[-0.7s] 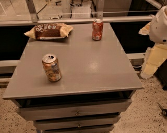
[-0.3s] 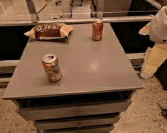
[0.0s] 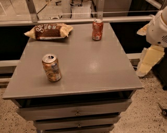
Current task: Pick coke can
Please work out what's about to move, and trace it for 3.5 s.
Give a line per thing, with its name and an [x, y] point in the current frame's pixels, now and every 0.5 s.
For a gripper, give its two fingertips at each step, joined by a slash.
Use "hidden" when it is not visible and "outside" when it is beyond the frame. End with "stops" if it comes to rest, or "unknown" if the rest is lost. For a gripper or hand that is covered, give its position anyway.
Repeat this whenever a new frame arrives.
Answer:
robot gripper with yellow fingers: [140, 75]/[138, 33] [127, 63]/[131, 30] [113, 54]/[122, 28] [105, 48]/[116, 26] [100, 42]/[114, 25] [97, 38]/[112, 24] [95, 35]/[107, 24] [94, 31]/[103, 24]

